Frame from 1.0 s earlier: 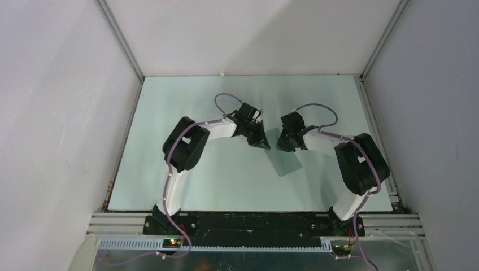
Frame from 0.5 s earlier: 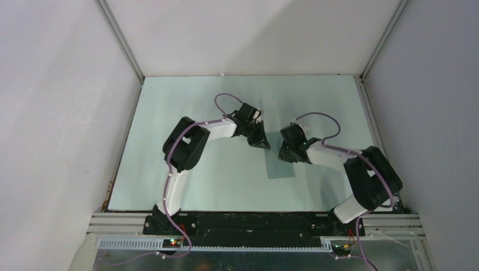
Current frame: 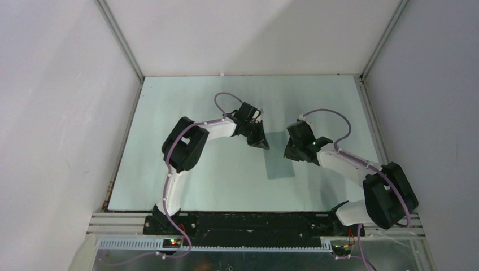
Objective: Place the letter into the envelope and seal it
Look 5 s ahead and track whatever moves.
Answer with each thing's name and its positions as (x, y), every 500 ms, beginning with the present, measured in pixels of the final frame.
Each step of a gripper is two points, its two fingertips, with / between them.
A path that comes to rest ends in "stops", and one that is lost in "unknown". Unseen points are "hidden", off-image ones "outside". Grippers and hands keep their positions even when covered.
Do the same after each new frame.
robot's left gripper: (269, 148)/(269, 148) (270, 143)/(270, 143) (269, 142)/(269, 142) (268, 144)/(268, 144) (268, 145)/(268, 145) (268, 145)/(268, 145) (268, 145)/(268, 145) (268, 145)/(268, 145) (266, 141)/(266, 141) (263, 131)/(263, 131) (250, 117)/(250, 117)
robot's right gripper: (285, 155)/(285, 155) (279, 154)/(279, 154) (274, 160)/(274, 160) (273, 159)/(273, 159) (272, 149)/(272, 149) (270, 159)/(270, 159) (272, 158)/(272, 158) (276, 168)/(276, 168) (281, 146)/(281, 146) (275, 150)/(275, 150) (274, 150)/(274, 150)

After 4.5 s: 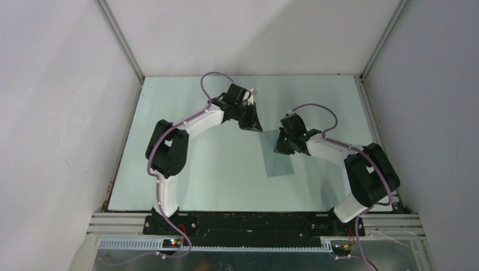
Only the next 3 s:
robot's left gripper: (262, 130)/(262, 130) (249, 116)/(249, 116) (227, 101)/(228, 101) (213, 76)/(223, 69) (209, 63)/(219, 56) (216, 71)/(222, 62) (222, 78)/(228, 68)
robot's right gripper: (275, 150)/(275, 150) (274, 150)/(274, 150) (288, 121)/(290, 121) (299, 128)/(302, 130) (293, 131)/(295, 132) (292, 129)/(294, 130) (291, 127)/(303, 134)

